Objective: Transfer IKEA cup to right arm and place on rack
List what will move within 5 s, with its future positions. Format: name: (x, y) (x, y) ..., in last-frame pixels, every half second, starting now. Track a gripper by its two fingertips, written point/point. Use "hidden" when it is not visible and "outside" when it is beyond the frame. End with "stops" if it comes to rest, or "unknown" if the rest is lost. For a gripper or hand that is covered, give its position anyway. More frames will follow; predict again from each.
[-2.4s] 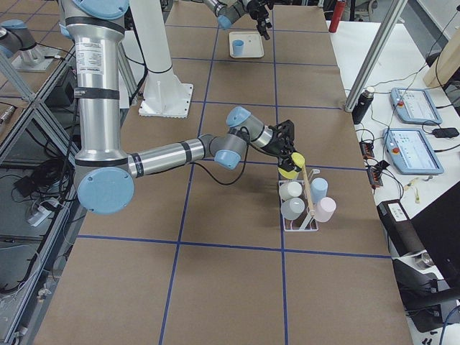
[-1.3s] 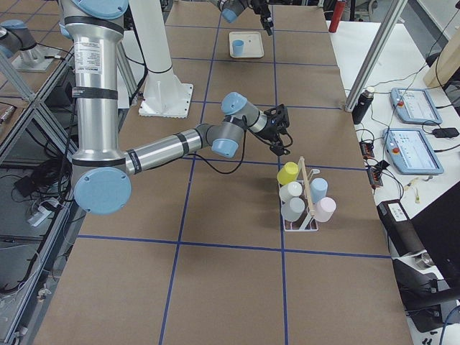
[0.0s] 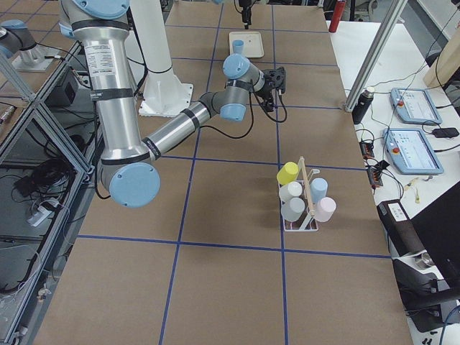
light blue cup: (238, 47) (238, 47) (238, 47) (238, 47) (238, 47) (246, 42) (257, 35) (268, 32) (278, 35) (288, 38) (283, 38)
robot's left gripper: (249, 26)/(246, 30) (239, 34)/(236, 40) (239, 36)/(236, 42) (239, 39)/(237, 43) (239, 42)/(237, 44) (239, 43)/(238, 43) (251, 30)/(251, 30) (271, 26)/(271, 26) (280, 34)/(280, 34) (283, 40)/(283, 40) (279, 41)/(279, 41)
robot's right gripper: (277, 86)/(276, 107) (276, 85)/(275, 106) (277, 85)/(275, 106) (277, 86)/(276, 107) (277, 86)/(276, 107) (277, 86)/(276, 107) (276, 85)/(275, 106) (276, 84)/(275, 105) (277, 80)/(276, 100) (286, 63)/(283, 84) (288, 52)/(283, 74)

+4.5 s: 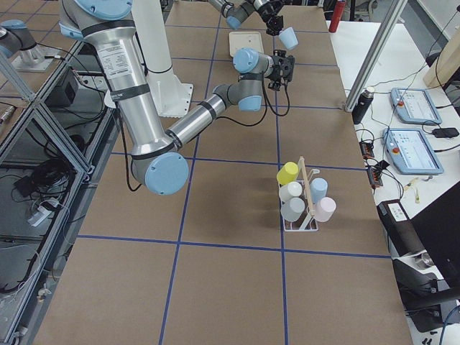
light blue cup: (288, 38) (282, 38) (277, 40) (274, 44) (271, 48) (270, 50) (270, 53) (270, 55) stops
robot's left gripper: (283, 40)/(283, 40) (278, 41)/(279, 41) (270, 47)/(270, 46) (265, 52)/(265, 51) (266, 54)/(266, 54) (265, 57)/(266, 57) (263, 59)/(263, 59) (261, 61)/(261, 60) stops
robot's right gripper: (287, 62)/(283, 83) (287, 52)/(283, 73) (281, 47)/(277, 67) (279, 50)/(275, 70) stops

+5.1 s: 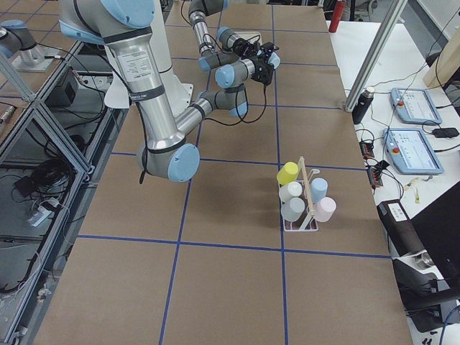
light blue cup: (270, 58) (270, 58) (273, 60) (283, 64) (300, 88) (314, 117) (327, 145) (326, 156) (321, 162) (319, 167) (317, 171)
robot's left gripper: (262, 63)/(262, 63) (261, 65)/(263, 61) (257, 69)/(266, 52) (263, 65)/(271, 47) (266, 68)/(272, 50) (271, 64)/(276, 50) (267, 53)/(269, 43) (266, 50)/(268, 41) stops
robot's right gripper: (278, 48)/(274, 67) (278, 51)/(275, 65) (280, 49)/(277, 63) (292, 54)/(289, 69) (317, 79)/(314, 95) (335, 113)/(333, 128) (341, 142)/(341, 155) (339, 156)/(339, 168) (331, 159)/(331, 170) (326, 164)/(326, 176) (324, 166)/(324, 177)

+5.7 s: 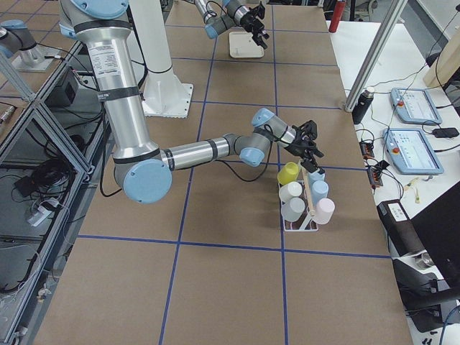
robot's left gripper: (267, 48)/(268, 39) (274, 36)/(274, 32) (282, 10)/(277, 14) outside/(279, 0) outside outside outside outside outside outside outside
robot's right gripper: (322, 158)/(324, 173) (328, 157)/(332, 175) (317, 169)/(326, 190) (296, 179)/(306, 201) (279, 193)/(287, 216) (269, 203)/(276, 227) (265, 209)/(271, 233) (263, 210)/(269, 235) (263, 210)/(268, 235) (262, 211)/(267, 235) (258, 212)/(262, 237)

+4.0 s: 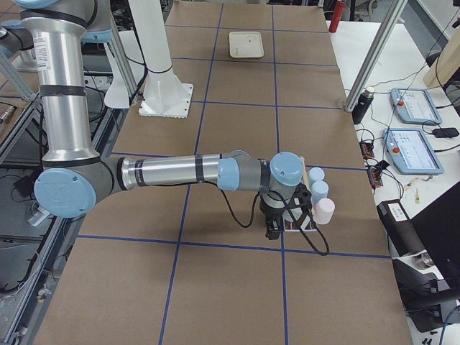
robot's right gripper: (263, 210)/(268, 235) (262, 211)/(267, 235) (258, 212)/(262, 236) (258, 214)/(261, 239) (264, 215)/(265, 241) (259, 220)/(260, 246) stops

